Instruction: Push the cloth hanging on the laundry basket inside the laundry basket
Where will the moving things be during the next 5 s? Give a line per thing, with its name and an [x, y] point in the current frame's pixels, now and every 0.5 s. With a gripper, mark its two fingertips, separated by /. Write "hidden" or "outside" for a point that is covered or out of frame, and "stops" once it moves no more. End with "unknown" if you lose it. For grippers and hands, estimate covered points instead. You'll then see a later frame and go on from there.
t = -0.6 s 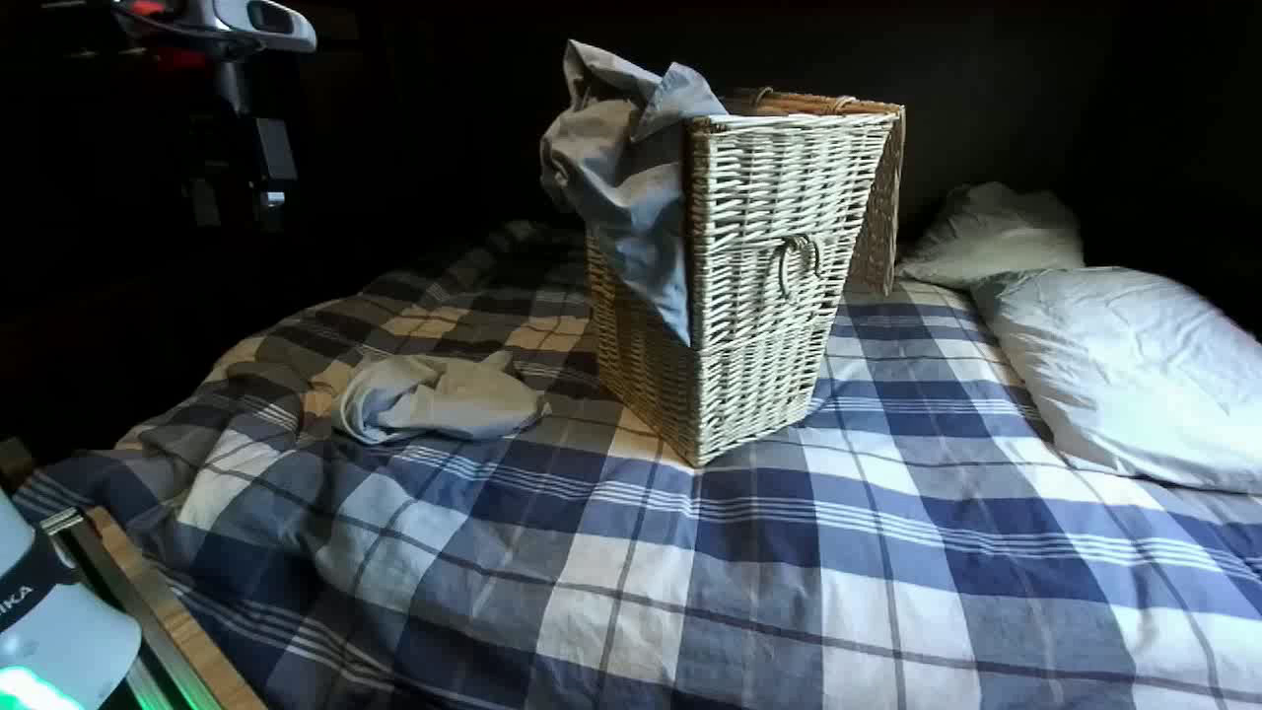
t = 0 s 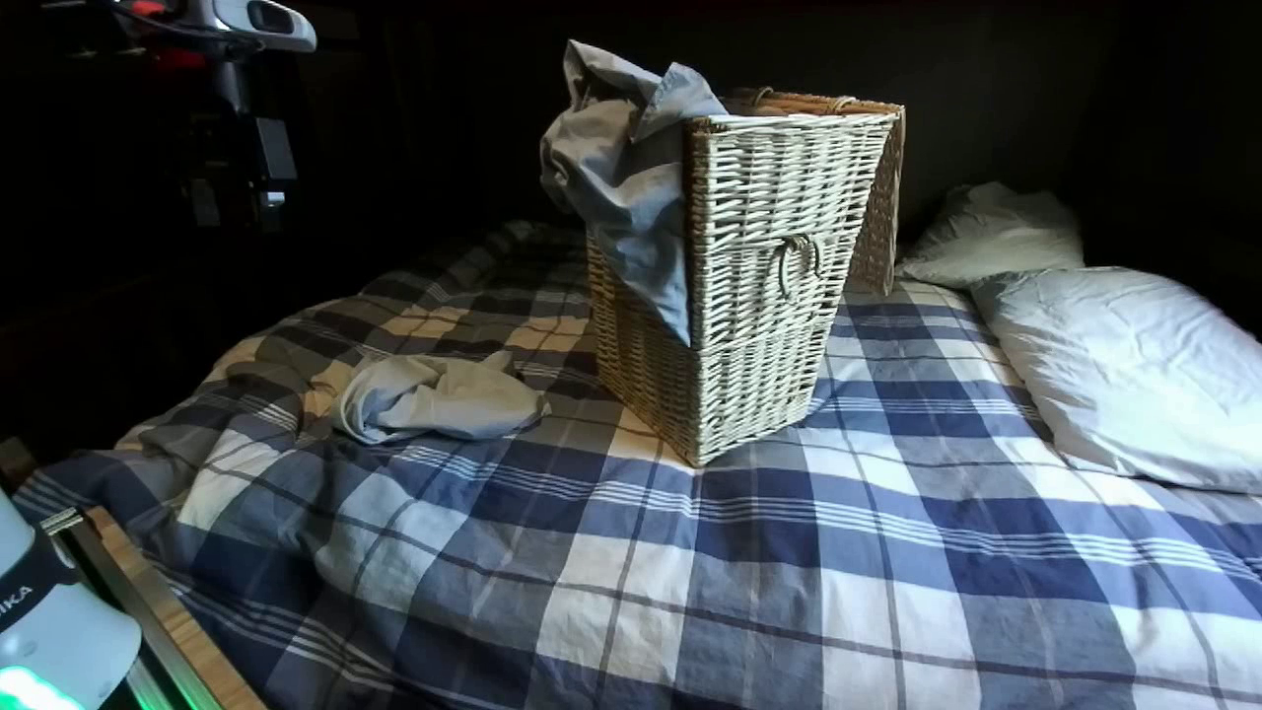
light blue-grey cloth: [631, 166] [631, 166] [631, 166] [632, 166] [637, 168] [639, 168] [629, 162] [596, 138] [596, 99] [626, 87] [669, 89]
black robot gripper: [209, 225]/[272, 227] [320, 221]/[384, 219] [431, 217]/[496, 212] [530, 220]/[592, 211] [605, 237]/[657, 221] [622, 226]/[636, 221] [578, 181]/[588, 177] [548, 65]/[558, 61] outside outside [730, 27]/[740, 22]

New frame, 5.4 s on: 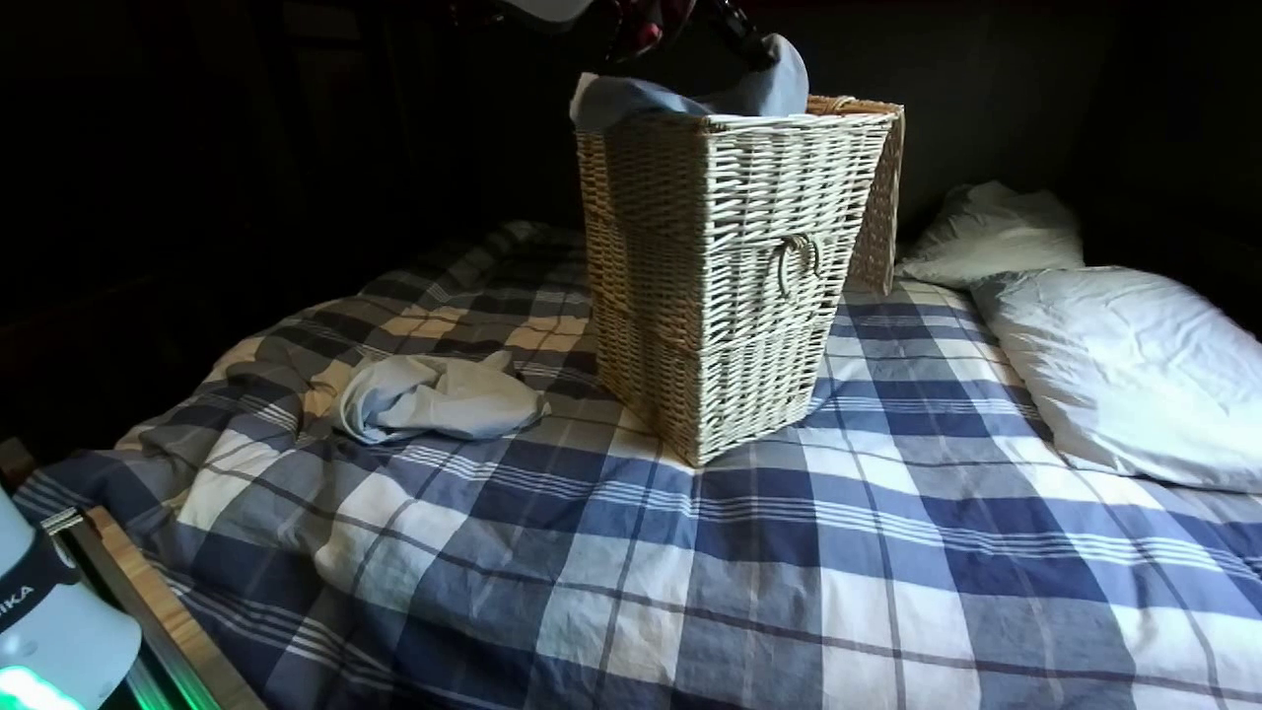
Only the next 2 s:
black robot gripper: [759, 65]/[771, 59] [670, 106]/[706, 99] outside [500, 73]/[535, 58] [430, 105]/[479, 95]

